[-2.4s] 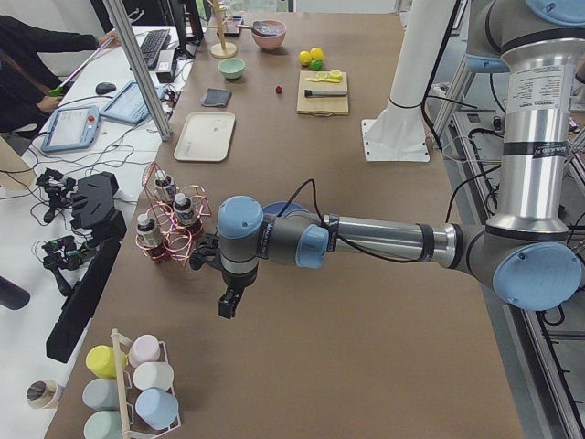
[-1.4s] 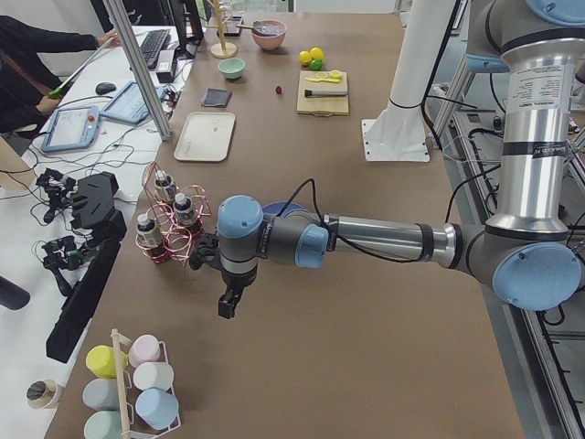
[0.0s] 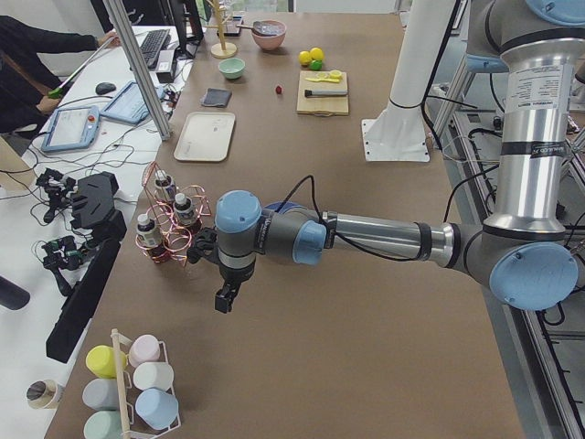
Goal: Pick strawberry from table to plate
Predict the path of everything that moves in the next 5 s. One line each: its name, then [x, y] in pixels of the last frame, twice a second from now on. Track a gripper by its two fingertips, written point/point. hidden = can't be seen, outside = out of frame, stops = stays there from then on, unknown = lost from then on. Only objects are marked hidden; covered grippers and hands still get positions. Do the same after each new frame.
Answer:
blue plate: [284, 228] [284, 228] [284, 228] [284, 228] [284, 228] [284, 228] [283, 224] [283, 205] [282, 183] [282, 155] [283, 127]
robot's left gripper: [227, 308]/[244, 280] [229, 295]/[244, 265] [245, 266]/[253, 238] [266, 264]/[271, 238] [274, 262]/[278, 238] [275, 261]/[278, 240] [277, 253]/[277, 251] [280, 243]/[280, 242] [277, 213]/[277, 213] [274, 175]/[274, 174] [286, 150]/[286, 149]
robot's right gripper: [284, 1]/outside [280, 2]/outside [277, 10]/[279, 3] [278, 15]/[280, 8] [278, 18]/[280, 11] [277, 21]/[280, 14] [277, 22]/[279, 15] [277, 22]/[279, 16] [274, 28]/[277, 22] [272, 39]/[275, 32] [268, 58]/[273, 51]

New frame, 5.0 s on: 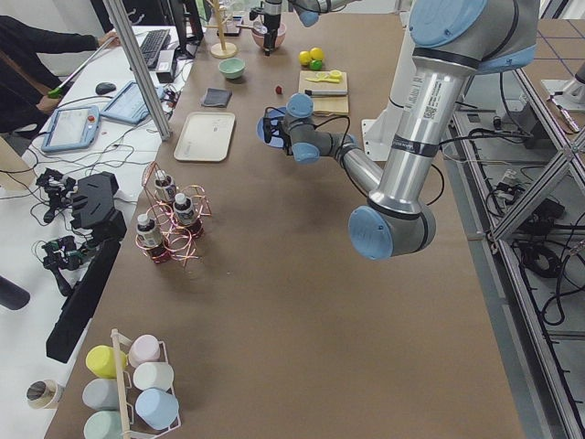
blue plate: [282, 127] [297, 129] [296, 132] stops
small red strawberry: [279, 90] [279, 90] [279, 90] [279, 90] [279, 90] [279, 90] [279, 90] [278, 91] [277, 95] [276, 101] [282, 112]
robot's left gripper: [285, 150]/[285, 149] [299, 150]/[299, 149] [299, 151]/[299, 150] [290, 156]/[288, 143] [285, 158]/[283, 139] [284, 158]/[282, 138] [283, 158]/[281, 138] [277, 157]/[276, 137] [260, 162]/[266, 144] [244, 178]/[251, 159] [233, 210]/[243, 188]
robot's right gripper: [268, 57]/[273, 51] [272, 70]/[277, 62] [275, 76]/[280, 68] [279, 82]/[284, 73] [280, 89]/[285, 80] [277, 94]/[282, 84] [277, 95]/[281, 88] [274, 91]/[276, 88] [269, 91]/[271, 88] [277, 106]/[278, 102] [289, 120]/[290, 116]

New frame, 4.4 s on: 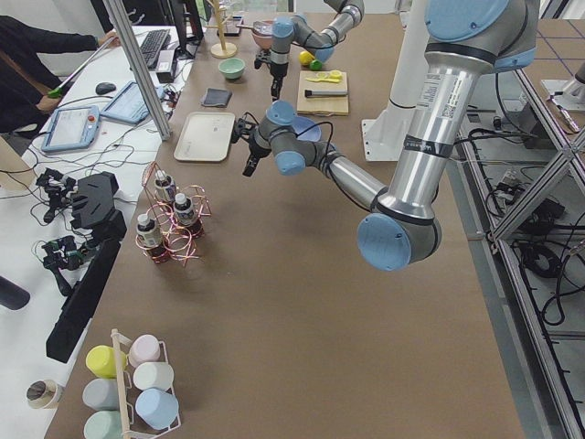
small red strawberry: [275, 99] [281, 111] [288, 122] [294, 134] stops
robot's left gripper: [245, 175]/[253, 156] [235, 205]/[245, 183] [221, 232]/[233, 208] [215, 245]/[228, 220] [214, 246]/[227, 222] [215, 245]/[228, 221] [205, 266]/[222, 240] [199, 300]/[221, 273] [205, 307]/[225, 280] stops
robot's right gripper: [275, 103]/[276, 100] [288, 118]/[289, 114] [292, 130]/[293, 125] [294, 138]/[294, 133] [293, 139]/[294, 131] [288, 109]/[292, 98] [281, 66]/[282, 54] [281, 26]/[280, 16] [284, 6]/outside stops

